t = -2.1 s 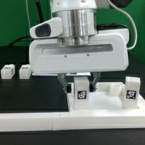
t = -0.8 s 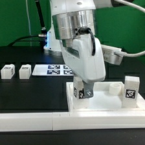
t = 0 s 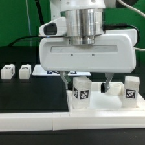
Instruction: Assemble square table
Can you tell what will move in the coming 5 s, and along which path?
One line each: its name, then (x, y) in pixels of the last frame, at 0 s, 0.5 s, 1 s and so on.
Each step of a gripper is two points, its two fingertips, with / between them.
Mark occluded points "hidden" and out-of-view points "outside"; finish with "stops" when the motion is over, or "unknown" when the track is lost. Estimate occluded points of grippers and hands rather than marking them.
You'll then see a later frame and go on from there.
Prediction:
white table leg: (82, 94) (81, 94) (80, 94) (79, 94) (80, 94) (81, 95) (80, 95) (79, 95) stops
gripper: (73, 90)/(102, 91) (65, 93)/(94, 90) (67, 93)/(90, 90) (73, 92)/(86, 92) (73, 91)/(84, 93) (77, 90)/(83, 94) (81, 89)/(79, 94) (80, 89)/(75, 94) (82, 86)/(73, 96) (95, 66)/(86, 74) (94, 69)/(85, 78)

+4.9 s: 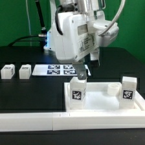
white square tabletop: (98, 100) (98, 100) (98, 100) (98, 100) (98, 100) (98, 100) (98, 100) (98, 100) (98, 100) (97, 100) (89, 97)
white table leg: (78, 95) (78, 95) (78, 95) (78, 95) (78, 95) (78, 95) (78, 95) (78, 95) (77, 95) (76, 94) (75, 92)
white table leg: (128, 94) (128, 94) (128, 94) (128, 94) (128, 94) (128, 94) (128, 94) (128, 94) (128, 94) (126, 94) (118, 89)
gripper: (94, 69)/(85, 78) (93, 69)/(86, 78) (84, 67)/(92, 73) (72, 71)/(94, 73) (66, 73)/(93, 73) (57, 86)/(84, 86) (54, 100)/(79, 100) (59, 100)/(73, 100) (65, 100)/(67, 100) (65, 100)/(67, 100) (52, 99)/(54, 99)

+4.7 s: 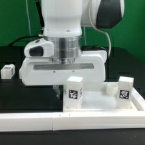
white square tabletop: (96, 100) (84, 95) (71, 91) (70, 91) (73, 91) (66, 91) (65, 92) (68, 95) (70, 97) (76, 98) (88, 100)
white table leg: (75, 94) (75, 91) (77, 87) (88, 84) (96, 82) hidden hidden (91, 77) (92, 77) (95, 78) (104, 79)
white table leg: (125, 94) (114, 85) (100, 77) (94, 72) hidden hidden (63, 70) (56, 72) (52, 74) (55, 76) (64, 78)
gripper: (63, 99)/(66, 99) (48, 99)/(51, 99) (50, 101)/(52, 100) (61, 103)/(62, 102) (64, 103)/(64, 102) (73, 101)/(72, 100) (92, 102)/(90, 101) (92, 102)/(89, 101) (101, 101)/(99, 101) (109, 103)/(106, 103) (119, 104)/(116, 104)

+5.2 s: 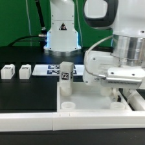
gripper: (123, 104)/(121, 104) (124, 104)/(121, 103) (126, 106)/(101, 103) (125, 106)/(100, 104) (129, 81)/(101, 76) (86, 59)/(58, 52) (79, 60)/(56, 53) (54, 62)/(42, 55) (40, 62)/(39, 55) (26, 63)/(36, 57) (6, 64)/(26, 59)

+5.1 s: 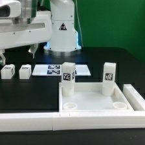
white table leg: (25, 71) (25, 71) (25, 71) (25, 71) (25, 71) (25, 71) (25, 71) (25, 71) (26, 71) (29, 71) (29, 68)
gripper: (6, 64)/(27, 59) (3, 64)/(27, 62) (6, 65)/(29, 63) (16, 65)/(37, 62) (20, 69)/(41, 64) (13, 69)/(33, 65) (13, 69)/(33, 66) (17, 72)/(36, 69) (18, 74)/(37, 71) (24, 73)/(33, 72) (24, 72)/(33, 71)

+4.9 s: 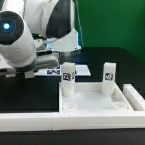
white table leg: (29, 70) (27, 58) (24, 47) (21, 40) (50, 43) (65, 48) (73, 52) (116, 57) (114, 65) (116, 78) (119, 84)
gripper: (24, 73)/(33, 72) (20, 50)/(30, 48) (18, 47)/(29, 45) (14, 37)/(26, 34) (39, 38)/(52, 37) (54, 38)/(68, 39) (65, 43)/(78, 44) (108, 48)/(122, 47) (108, 57)/(121, 57) (110, 70)/(123, 69) (115, 78)/(127, 77)

